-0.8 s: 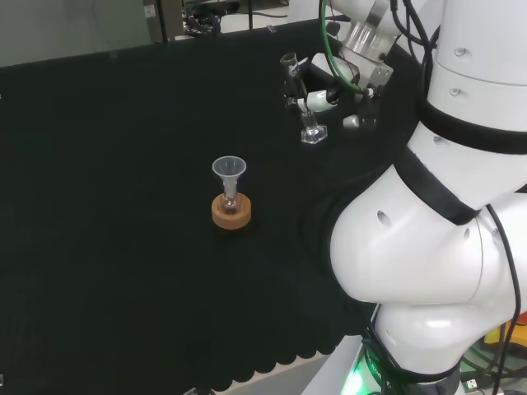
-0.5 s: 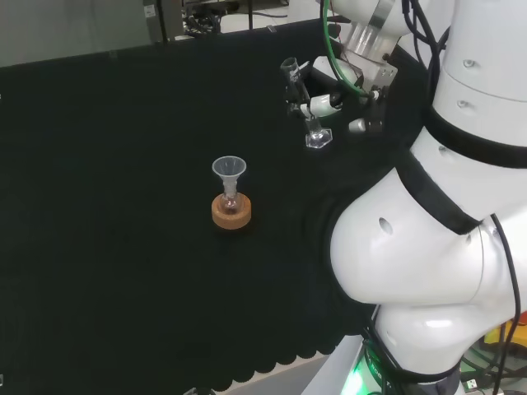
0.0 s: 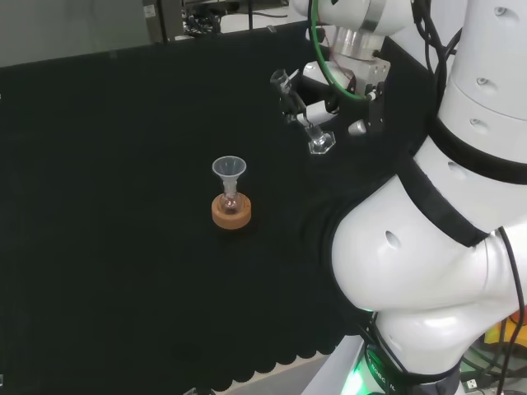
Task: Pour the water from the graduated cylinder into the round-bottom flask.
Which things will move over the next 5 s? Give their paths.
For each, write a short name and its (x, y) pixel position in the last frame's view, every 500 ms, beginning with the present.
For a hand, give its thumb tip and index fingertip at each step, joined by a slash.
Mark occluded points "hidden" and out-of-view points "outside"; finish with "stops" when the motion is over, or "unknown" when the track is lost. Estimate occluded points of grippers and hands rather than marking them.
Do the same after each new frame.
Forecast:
clear graduated cylinder: (301, 112) (298, 126) (296, 140) (293, 152) (290, 156) (283, 158) (281, 158) (281, 157) (282, 156) (286, 155) (287, 153)
black and white robot hand: (290, 118)/(285, 98) (288, 134)/(281, 115) (286, 150)/(277, 132) (284, 163)/(273, 147) (281, 169)/(271, 153) (276, 174)/(264, 157) (274, 175)/(263, 158) (275, 175)/(263, 157) (276, 175)/(263, 157) (280, 173)/(267, 156) (282, 172)/(269, 155)

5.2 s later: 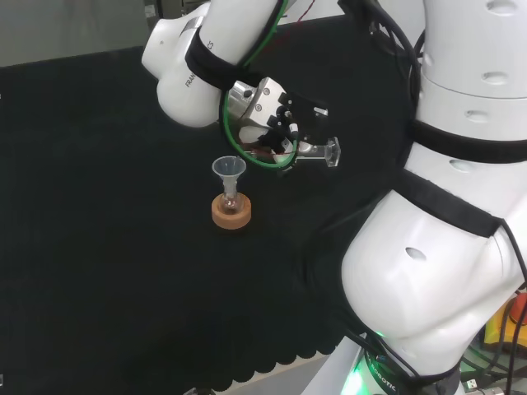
clear graduated cylinder: (287, 152) (286, 150) (285, 148) (284, 146) (285, 143) (285, 141) (287, 141) (285, 139) (277, 140) (277, 136) (278, 132)
black and white robot hand: (282, 171)/(268, 155) (281, 170)/(267, 154) (280, 168)/(265, 153) (279, 166)/(264, 152) (279, 164)/(264, 151) (279, 161)/(264, 148) (281, 161)/(266, 148) (279, 160)/(264, 147) (271, 161)/(257, 147) (272, 157)/(257, 141) (272, 151)/(259, 132)

